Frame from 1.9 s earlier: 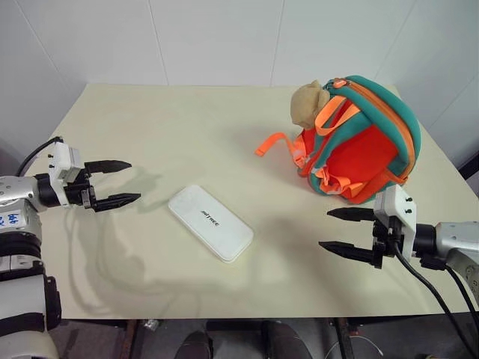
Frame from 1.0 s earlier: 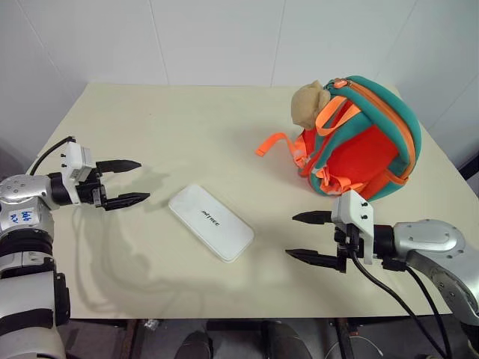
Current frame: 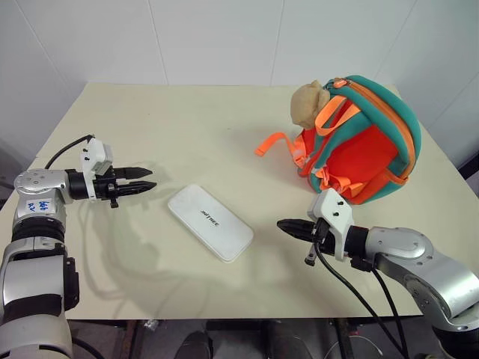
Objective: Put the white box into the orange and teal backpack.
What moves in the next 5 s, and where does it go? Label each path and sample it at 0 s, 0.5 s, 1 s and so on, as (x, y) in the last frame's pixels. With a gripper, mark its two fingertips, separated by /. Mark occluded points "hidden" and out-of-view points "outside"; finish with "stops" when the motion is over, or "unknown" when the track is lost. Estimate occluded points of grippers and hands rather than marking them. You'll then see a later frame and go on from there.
white box: (211, 224) (211, 224) (211, 224) (215, 226) (219, 230) (223, 233) (221, 234) (222, 236) (218, 233) (221, 234) (226, 234)
left gripper: (156, 184)/(153, 172) (166, 191)/(165, 188) (184, 191)/(183, 189) (186, 195)/(185, 193) (181, 208)/(181, 205) (178, 219)/(178, 215) (184, 204)/(183, 201) (189, 203)/(188, 200) (187, 201)/(186, 198) (182, 220)/(182, 217) (182, 229)/(182, 226)
right gripper: (277, 224)/(278, 221) (275, 234)/(276, 232) (266, 251)/(267, 248) (254, 242)/(256, 240) (254, 235)/(256, 233) (255, 230)/(257, 227) (264, 241)/(265, 239) (265, 254)/(266, 252) (259, 254)/(261, 251) (264, 237)/(266, 235) (273, 228)/(275, 226)

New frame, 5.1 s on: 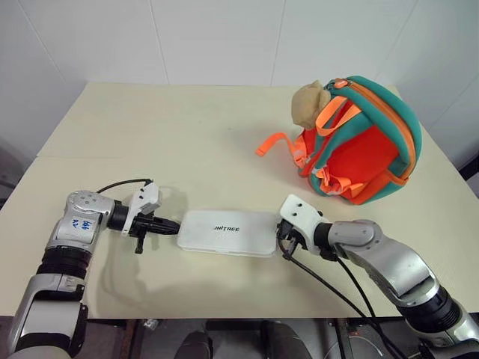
white box: (228, 233) (232, 233) (231, 233) (235, 234) (236, 234) (236, 234) (236, 234) (236, 234) (236, 234) (236, 236) (236, 241)
left gripper: (182, 230)/(182, 227) (184, 232)/(184, 229) (183, 227)/(182, 224) (187, 231)/(186, 229) (184, 219)/(179, 212) (189, 196)/(173, 177) (189, 202)/(174, 192) (196, 217)/(184, 221) (202, 220)/(190, 225) (204, 223)/(192, 228) (202, 233)/(191, 236)
right gripper: (275, 227)/(277, 224) (282, 226)/(283, 224) (297, 222)/(299, 220) (287, 225)/(289, 223) (295, 227)/(300, 218) (300, 233)/(315, 207) (291, 224)/(307, 200) (284, 225)/(299, 200) (282, 226)/(295, 200) stops

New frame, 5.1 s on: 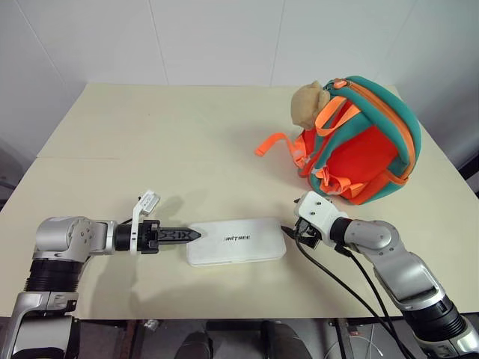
white box: (237, 242) (237, 242) (244, 238) (242, 238) (238, 239) (234, 239) (229, 239) (229, 238) (230, 234) (226, 212) (220, 191)
left gripper: (201, 235)/(191, 238) (202, 235)/(192, 240) (213, 227)/(201, 235) (205, 227)/(194, 233) (193, 227)/(184, 231) (195, 231)/(187, 235) (207, 235)/(198, 239) (212, 231)/(203, 236) (208, 226)/(200, 231) (200, 204)/(194, 209) (191, 185)/(186, 190)
right gripper: (281, 226)/(293, 200) (281, 226)/(293, 200) (287, 223)/(300, 198) (286, 226)/(298, 201) (285, 231)/(295, 205) (281, 237)/(289, 209) (274, 241)/(281, 212) (274, 241)/(281, 212) (276, 240)/(285, 212) (298, 208)/(317, 187) (313, 175)/(339, 161)

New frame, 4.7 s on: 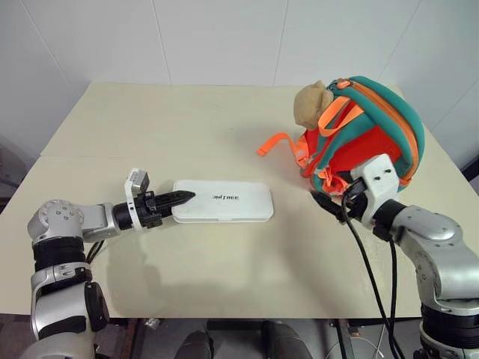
white box: (222, 201) (219, 185) (210, 191) (212, 196) (192, 186) (173, 175) (163, 165) (158, 154) (148, 138) (155, 135) (177, 151)
orange and teal backpack: (359, 141) (362, 140) (361, 138) (355, 135) (339, 149) (324, 163) (309, 184) (302, 204) (301, 202) stops
tan plush zipper charm: (310, 105) (312, 104) (311, 102) (307, 96) (282, 121) (256, 147) (241, 177) (238, 202) (244, 201) stops
left gripper: (196, 194)/(190, 199) (188, 179)/(183, 185) (180, 184)/(174, 190) (182, 188)/(177, 194) (163, 178)/(159, 185) (144, 169)/(140, 175) (135, 159)/(131, 166) (127, 148)/(125, 155) (113, 137)/(112, 140) (115, 139)/(113, 137) (137, 154)/(134, 147)
right gripper: (310, 191)/(335, 173) (316, 164)/(342, 153) (301, 151)/(330, 144) (303, 144)/(318, 140) (283, 175)/(295, 172) (263, 207)/(271, 203) (261, 245)/(267, 239) (272, 277)/(277, 267) (278, 270)/(282, 261) (280, 264)/(284, 256) (279, 261)/(283, 253)

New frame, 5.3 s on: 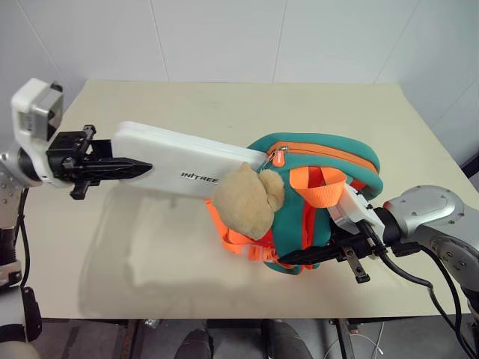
white box: (193, 165) (237, 177) (273, 187) hidden hidden hidden hidden hidden hidden hidden hidden
orange and teal backpack: (302, 198) (300, 195) (298, 192) (295, 192) (291, 191) (293, 193) (295, 192) (296, 190) (293, 188) (290, 191) (285, 189)
tan plush zipper charm: (247, 200) (245, 194) (244, 189) (240, 189) (234, 190) (237, 190) (242, 191) (245, 191) (238, 190) (226, 197) (206, 198)
left gripper: (153, 166)/(150, 156) (207, 173)/(204, 160) (257, 184)/(255, 169) (263, 193)/(268, 169) (229, 183)/(236, 148) (219, 176)/(214, 127) (240, 193)/(231, 142) (261, 211)/(249, 164) (251, 207)/(238, 168) (232, 203)/(222, 181) (211, 203)/(204, 183)
right gripper: (278, 260)/(282, 253) (275, 256)/(280, 249) (272, 252)/(277, 246) (268, 251)/(273, 245) (266, 250)/(271, 244) (268, 250)/(273, 244) (268, 247)/(274, 241) (268, 243)/(273, 238) stops

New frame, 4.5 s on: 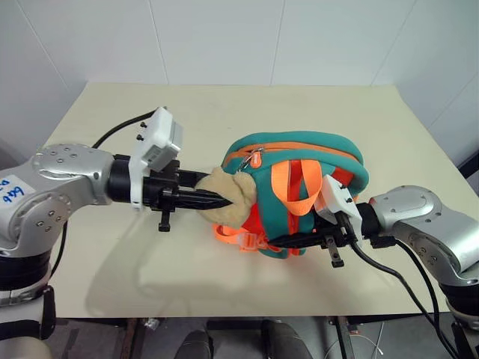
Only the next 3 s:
orange and teal backpack: (290, 191) (285, 189) (279, 188) (275, 187) (280, 187) (284, 187) (290, 187)
tan plush zipper charm: (226, 197) (206, 198) (186, 199) (176, 202) (186, 205) (195, 208) (202, 209)
left gripper: (232, 203)/(222, 181) (211, 203)/(204, 183) (191, 203)/(185, 185) (180, 206)/(177, 189) (177, 195)/(172, 174) (173, 185)/(167, 158) (168, 185)/(162, 156)
right gripper: (267, 242)/(272, 237) (269, 243)/(274, 238) (270, 243)/(276, 239) (272, 244)/(277, 239) (280, 242)/(287, 223) (288, 241)/(298, 207) (303, 243)/(312, 205)

